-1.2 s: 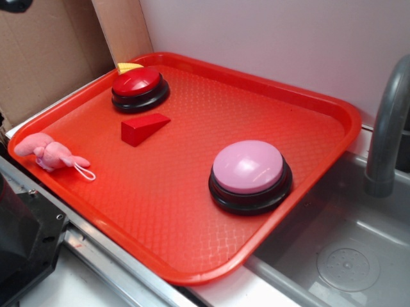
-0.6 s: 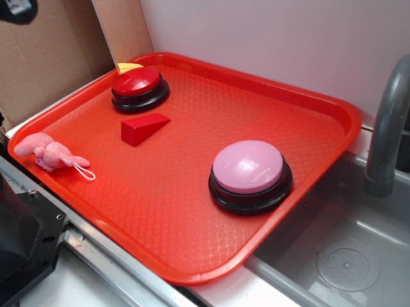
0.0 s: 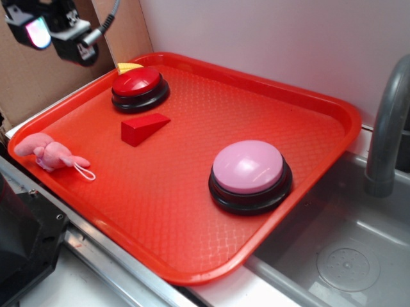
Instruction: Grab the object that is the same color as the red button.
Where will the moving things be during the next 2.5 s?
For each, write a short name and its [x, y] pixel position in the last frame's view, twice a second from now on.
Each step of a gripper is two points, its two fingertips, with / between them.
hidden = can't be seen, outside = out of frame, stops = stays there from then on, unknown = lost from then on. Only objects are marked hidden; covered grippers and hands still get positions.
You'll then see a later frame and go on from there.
red wedge block: [142, 129] [142, 129] [142, 129] [142, 128] [137, 125] [131, 95]
robot's right gripper: [48, 51]/[86, 63] [87, 94]/[120, 106] [115, 122]/[147, 136] [124, 137]/[154, 150] [125, 138]/[150, 146] [116, 108]/[147, 113]

